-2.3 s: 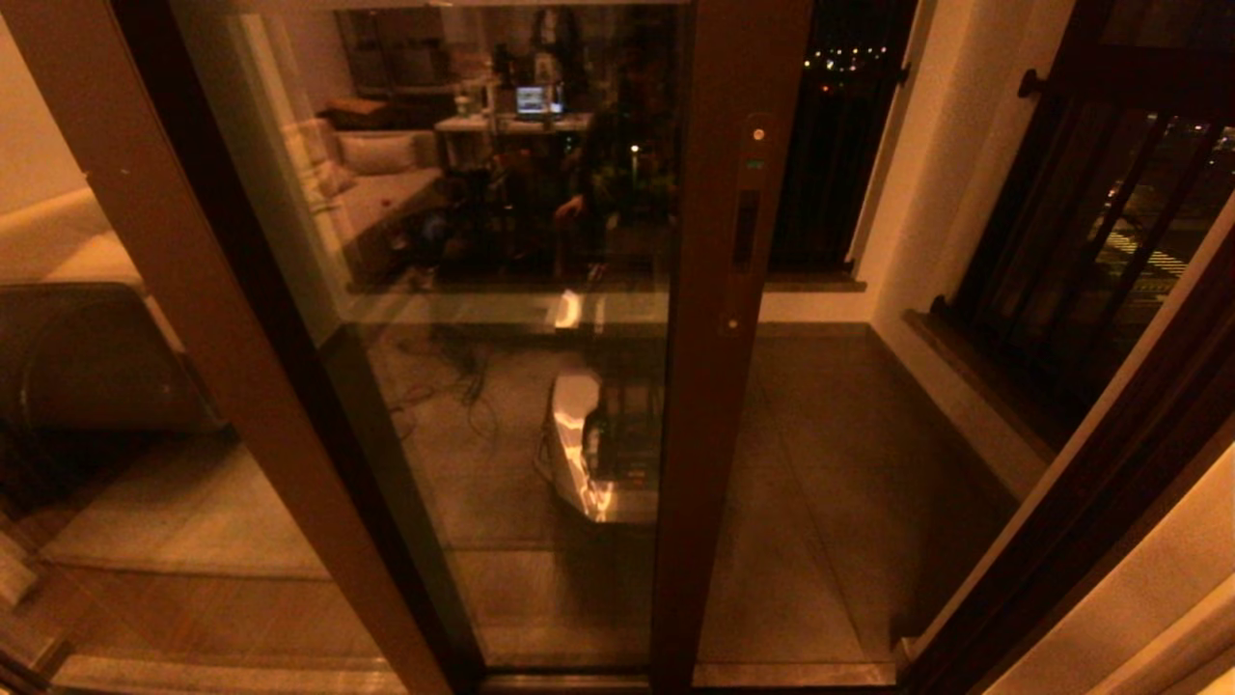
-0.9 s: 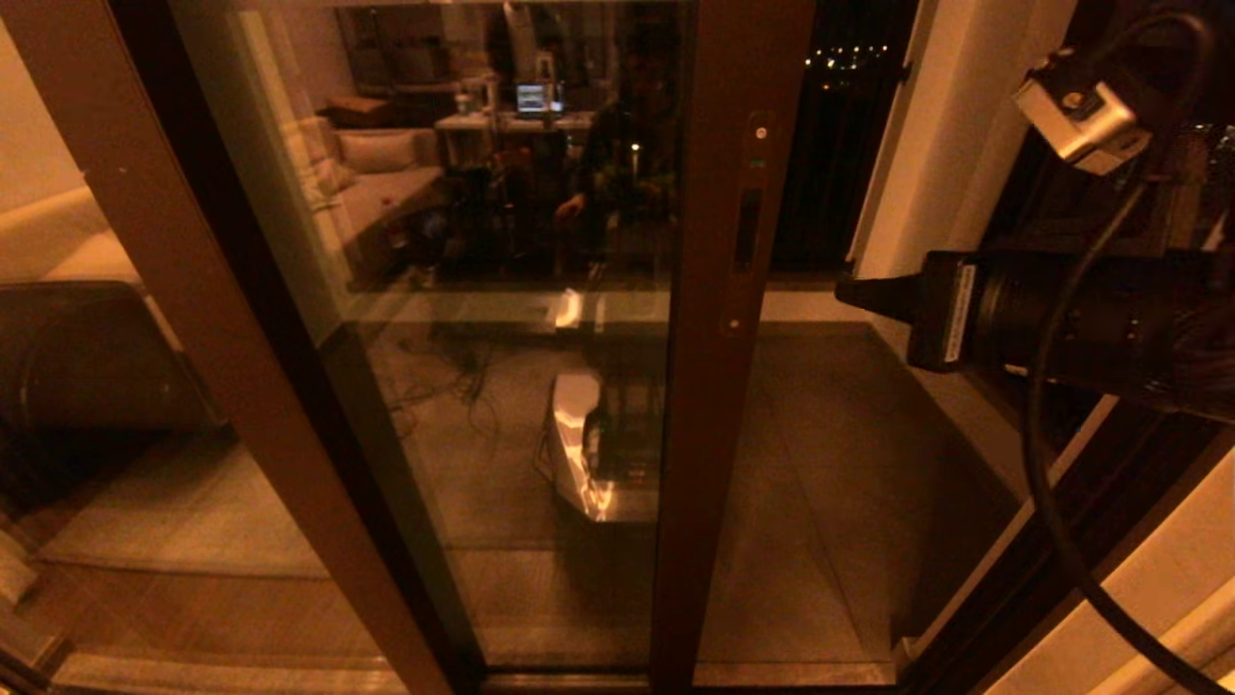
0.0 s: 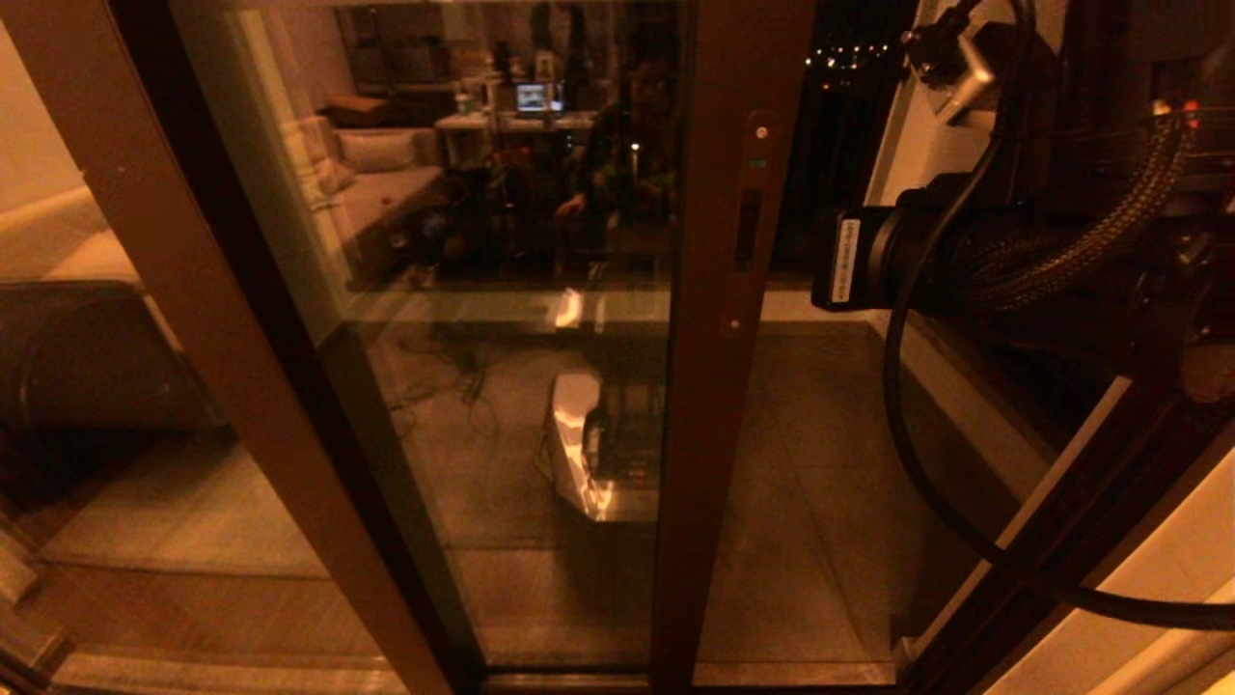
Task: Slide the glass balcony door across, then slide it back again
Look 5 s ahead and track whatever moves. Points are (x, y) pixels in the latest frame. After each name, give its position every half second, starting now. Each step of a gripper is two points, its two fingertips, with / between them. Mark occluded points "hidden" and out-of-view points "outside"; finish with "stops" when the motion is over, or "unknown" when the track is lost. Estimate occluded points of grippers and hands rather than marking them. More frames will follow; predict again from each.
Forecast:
robot's right gripper: (780, 221)/(784, 221) (761, 237)/(765, 237) (765, 234)/(768, 234) (767, 234)/(770, 234) (786, 229)/(789, 229) (790, 233)/(794, 233) (806, 234)/(809, 234) (818, 234)/(821, 235) (823, 235)/(827, 235) (839, 231)/(842, 231) (853, 231)/(856, 231)

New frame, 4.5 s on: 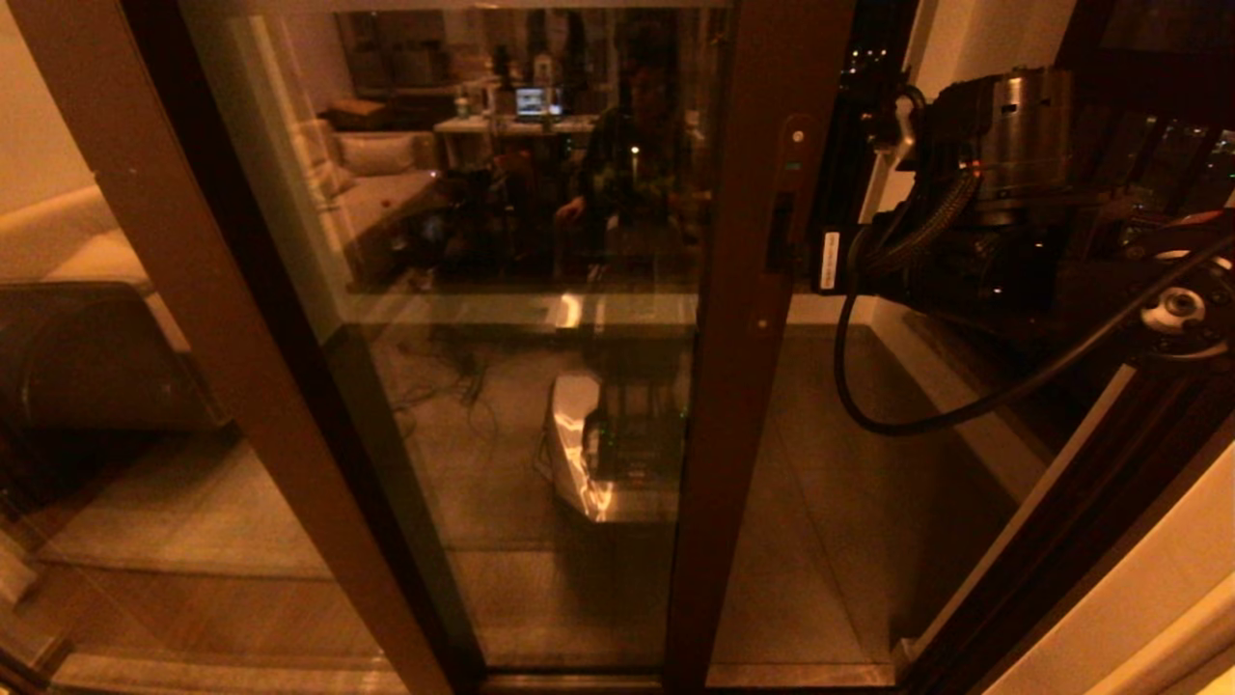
sliding glass door: (467, 320) (467, 320) (470, 320) (473, 320) (476, 320) (481, 320) (492, 320) (506, 320) stops
robot's right gripper: (838, 231)/(842, 231) (852, 231)/(856, 231) (853, 214)/(857, 214) (850, 220)/(854, 219) (859, 219)/(863, 219) (872, 219)/(876, 219) (880, 221)/(883, 221) (890, 221)/(893, 221) (896, 222)/(900, 222) stops

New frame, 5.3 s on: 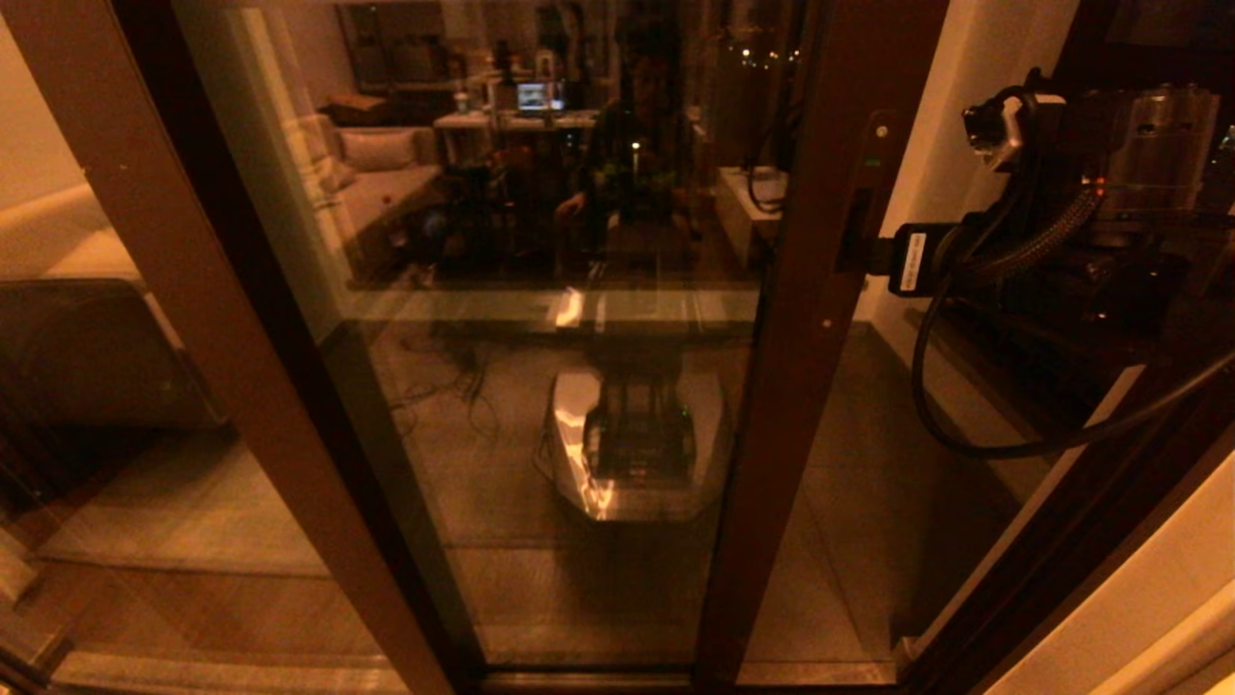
sliding glass door: (513, 320) (519, 320) (525, 320) (535, 320) (544, 320) (550, 320) (556, 320) (565, 320) (574, 319) (582, 319) (589, 319)
robot's right gripper: (910, 227)/(914, 227) (921, 229)/(925, 229) (934, 229)/(938, 229) (946, 232)/(950, 232) (959, 231)/(963, 231) (971, 231)/(974, 231) (984, 230)/(988, 230) (1002, 229)/(1006, 229) (1012, 240)/(1016, 240) (1021, 241)/(1024, 242) (1038, 242)/(1042, 242)

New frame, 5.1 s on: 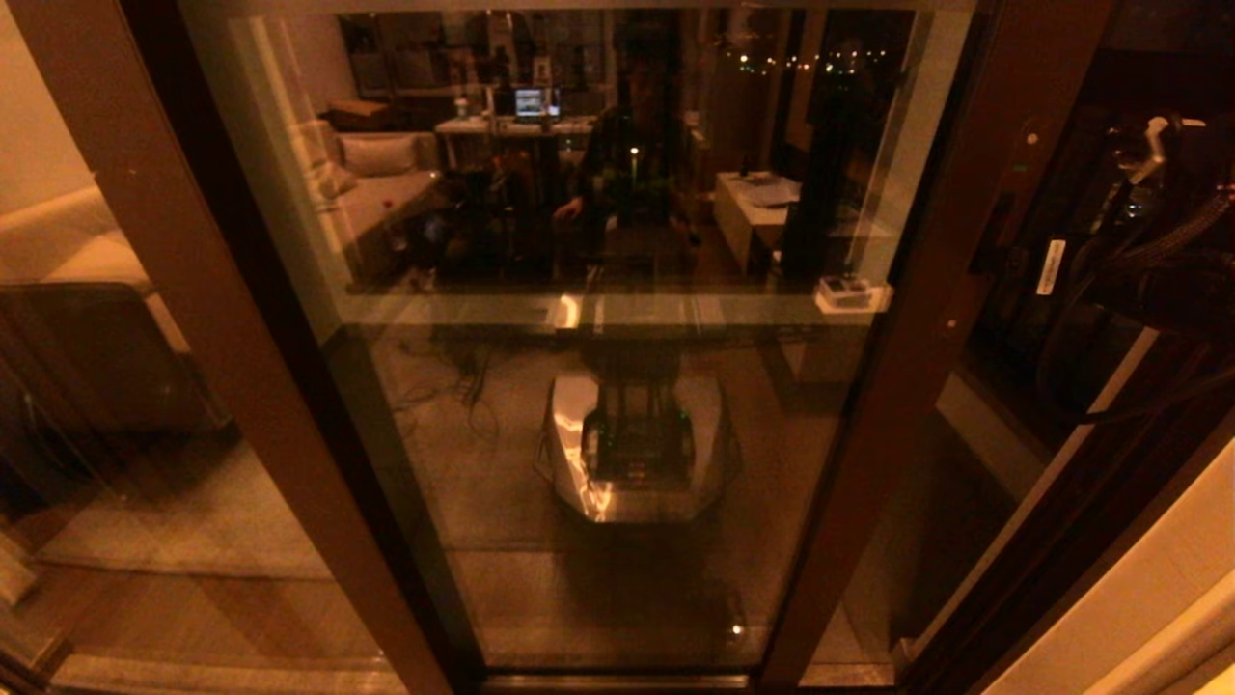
sliding glass door: (590, 319) (605, 317) (613, 315) stops
robot's right gripper: (1042, 240)/(1045, 240) (1061, 229)/(1065, 230) (1076, 229)/(1080, 230) (1097, 225)/(1101, 225) (1090, 233)/(1094, 233) (1094, 236)/(1099, 237) (1107, 225)/(1111, 225) (1117, 227)/(1122, 227) (1076, 218)/(1081, 218) (1082, 223)/(1087, 223) (1087, 223)/(1092, 223)

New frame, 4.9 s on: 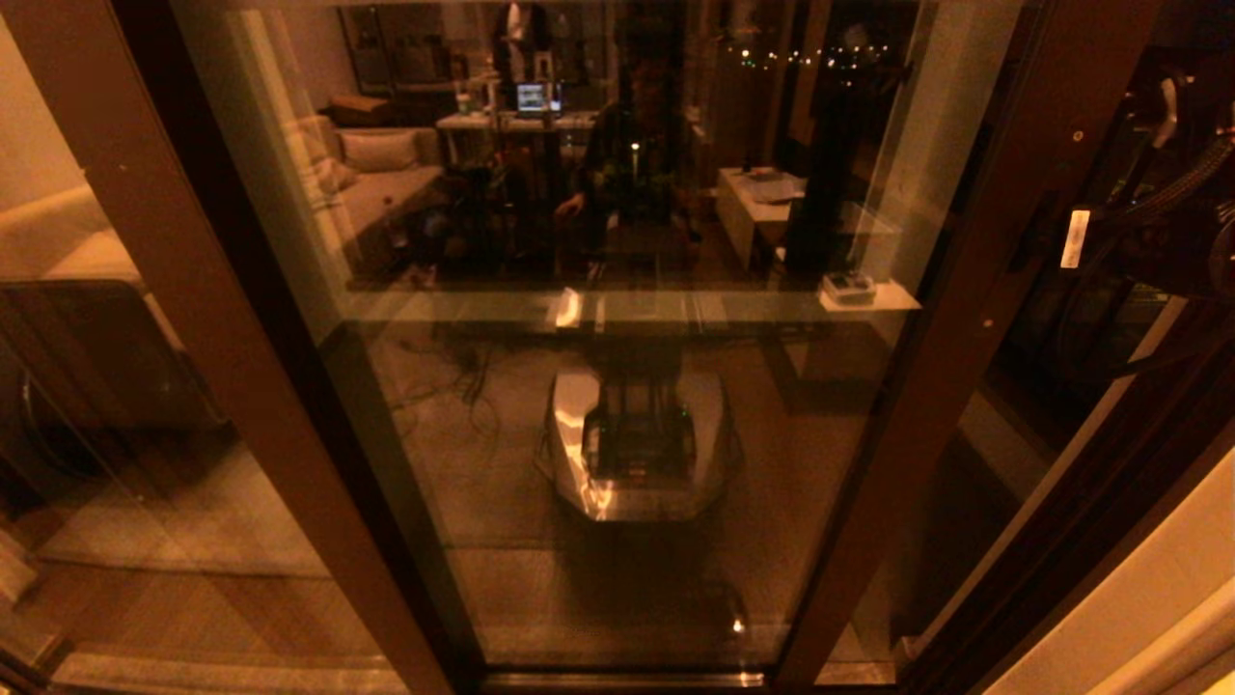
sliding glass door: (616, 315) (615, 315) (614, 315) (612, 316) (610, 317) (612, 317) (615, 317) (619, 317) (637, 315) (661, 313) (675, 310)
robot's right gripper: (1089, 224)/(1093, 224) (1085, 218)/(1090, 218) (1074, 220)/(1078, 220) (1059, 236)/(1064, 236) (1065, 236)/(1070, 236) (1078, 235)/(1082, 235) (1100, 232)/(1104, 233) (1107, 236)/(1112, 236) (1129, 235)/(1134, 236) (1154, 232)/(1159, 233) (1188, 214)/(1193, 215)

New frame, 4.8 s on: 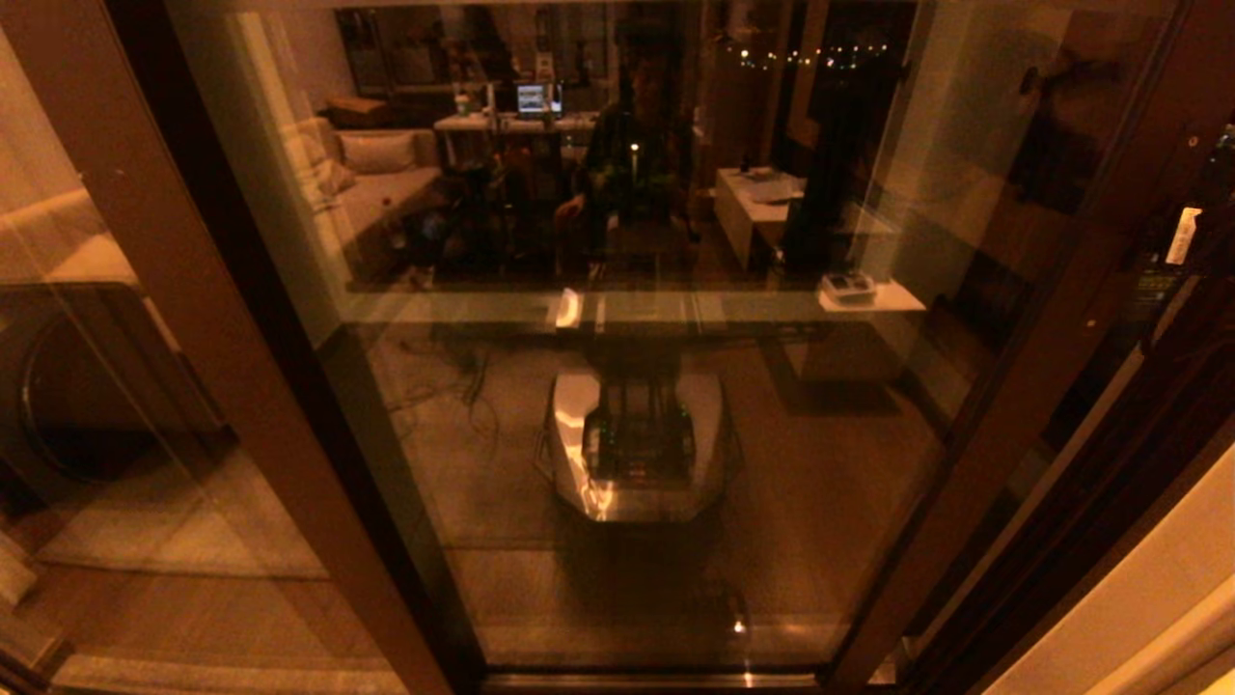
robot's right gripper: (1171, 221)/(1176, 222) (1207, 217)/(1212, 217) (1174, 220)/(1179, 220) (1140, 230)/(1144, 231) (1125, 232)/(1130, 232) (1177, 210)/(1182, 211) (1215, 198)/(1220, 198) (1168, 233)/(1173, 233) (1226, 227)/(1231, 227) (1196, 220)/(1201, 220) (1157, 214)/(1161, 215)

